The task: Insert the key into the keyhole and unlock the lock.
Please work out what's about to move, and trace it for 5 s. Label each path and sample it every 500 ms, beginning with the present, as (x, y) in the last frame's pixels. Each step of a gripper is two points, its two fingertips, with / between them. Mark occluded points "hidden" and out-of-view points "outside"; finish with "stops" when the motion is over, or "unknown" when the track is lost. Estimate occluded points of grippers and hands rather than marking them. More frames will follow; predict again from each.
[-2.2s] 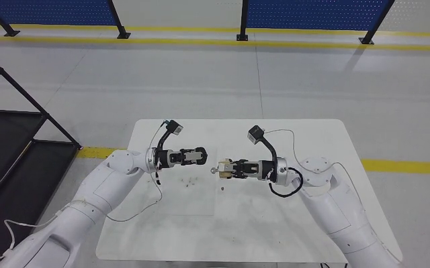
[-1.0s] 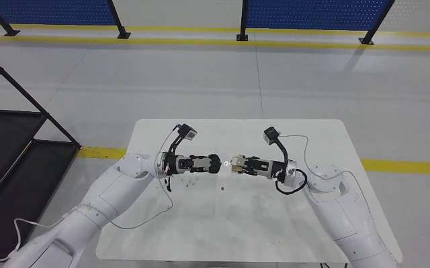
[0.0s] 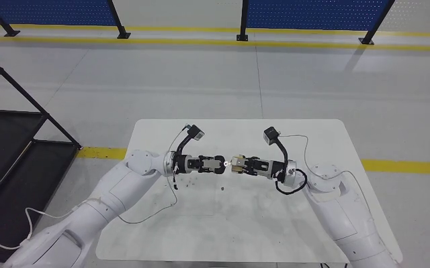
robot's left gripper: (225, 165)/(219, 163) (222, 165)/(215, 164) (225, 165)/(223, 164) (226, 163)/(225, 162) (227, 163)/(227, 162) stops

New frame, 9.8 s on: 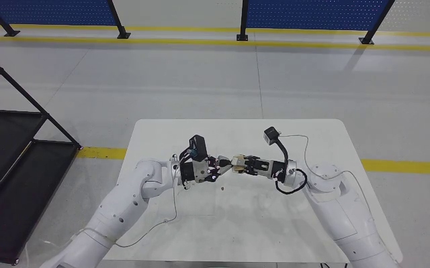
robot's left gripper: (233, 164)/(233, 165) (231, 164)/(231, 164) (230, 164)/(231, 164) (230, 164)/(230, 164) (230, 166)/(230, 166) (229, 165)/(230, 166) (229, 166)/(229, 166) (220, 153)/(229, 177) (202, 147)/(217, 184) (189, 146)/(204, 181) (182, 146)/(197, 181)

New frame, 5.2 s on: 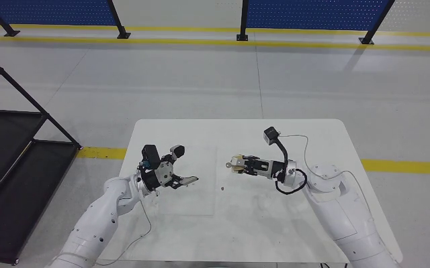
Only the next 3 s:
brass padlock: (242, 165) (243, 168) (242, 171) (241, 173) (236, 177) (232, 181) (231, 180)
silver key: (231, 165) (234, 169) (235, 173) (235, 176) (232, 177) (235, 176) (239, 180)
robot's right gripper: (231, 163)/(231, 163) (234, 164)/(235, 165) (233, 173)/(234, 173) (235, 174)/(236, 174) (226, 171)/(245, 175) (223, 166)/(249, 170) (227, 157)/(253, 159)

